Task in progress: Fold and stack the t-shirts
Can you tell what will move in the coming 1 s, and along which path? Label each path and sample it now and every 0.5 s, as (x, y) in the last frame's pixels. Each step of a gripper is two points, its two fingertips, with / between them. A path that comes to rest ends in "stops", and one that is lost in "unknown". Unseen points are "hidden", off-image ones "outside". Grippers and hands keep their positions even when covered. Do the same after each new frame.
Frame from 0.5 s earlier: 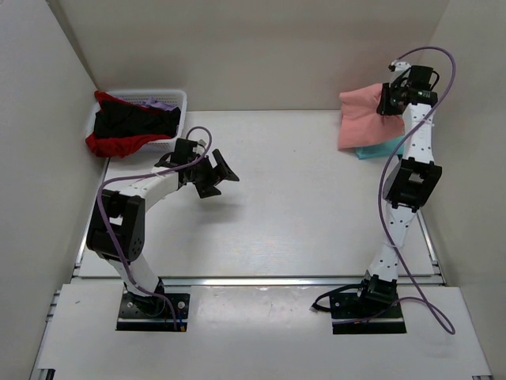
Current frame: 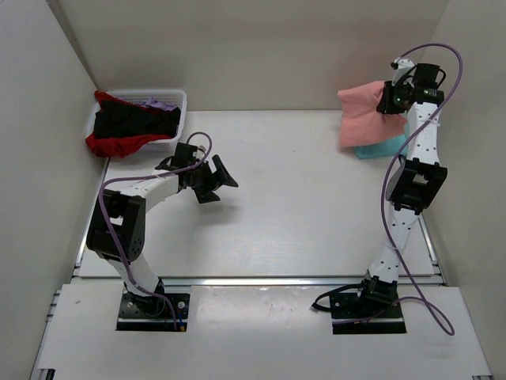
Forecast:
pink t-shirt: (369, 115) (375, 126) (375, 128)
robot's right gripper: (379, 109)/(383, 108) (386, 118)/(400, 116) (368, 97)/(398, 92)

